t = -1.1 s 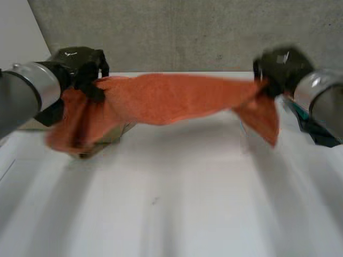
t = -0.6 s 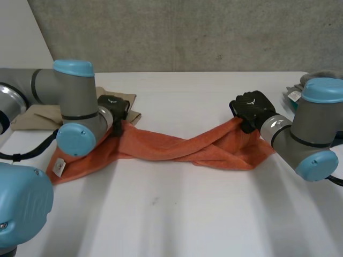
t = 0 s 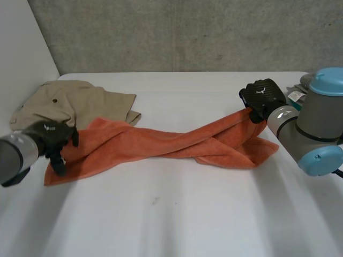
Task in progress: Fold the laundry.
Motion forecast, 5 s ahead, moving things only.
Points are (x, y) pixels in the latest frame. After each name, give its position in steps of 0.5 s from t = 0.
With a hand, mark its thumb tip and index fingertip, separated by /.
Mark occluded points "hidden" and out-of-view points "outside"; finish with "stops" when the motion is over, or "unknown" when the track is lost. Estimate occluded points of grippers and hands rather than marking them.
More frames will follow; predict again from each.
orange towel: (160, 147) (159, 148) (159, 147) (164, 145) (162, 147) (163, 147) (169, 144) (178, 120) (186, 75) (187, 72) (184, 93)
left black-gloved robot hand: (61, 172)/(76, 143) (59, 168)/(75, 141) (62, 147)/(74, 134) (68, 160)/(86, 128) (78, 177)/(98, 146) (79, 173)/(94, 145) (78, 158)/(89, 140) (72, 110)/(81, 100) (63, 31)/(70, 26) (77, 55)/(83, 46) (87, 113)/(96, 97)
right black-gloved robot hand: (255, 119)/(248, 108) (255, 123)/(247, 111) (258, 124)/(250, 112) (277, 117)/(269, 107) (270, 132)/(263, 121) (270, 134)/(262, 123) (273, 133)/(265, 122) (292, 97)/(285, 88) (327, 27)/(323, 22) (318, 49)/(313, 40) (300, 95)/(293, 82)

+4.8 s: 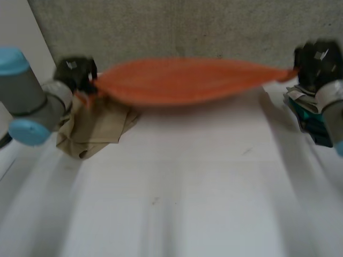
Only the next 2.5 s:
orange towel: (185, 81) (182, 105) (181, 120) (182, 120) (184, 119) (192, 146)
left black-gloved robot hand: (90, 92)/(95, 80) (85, 135)/(96, 116) (83, 159)/(98, 137) (87, 155)/(100, 138) (83, 141)/(93, 129) (62, 169)/(74, 160)
right black-gloved robot hand: (303, 82)/(297, 70) (296, 108)/(290, 96) (292, 125)/(285, 113) (291, 128)/(284, 117) (295, 131)/(288, 120) (324, 163)/(311, 155)

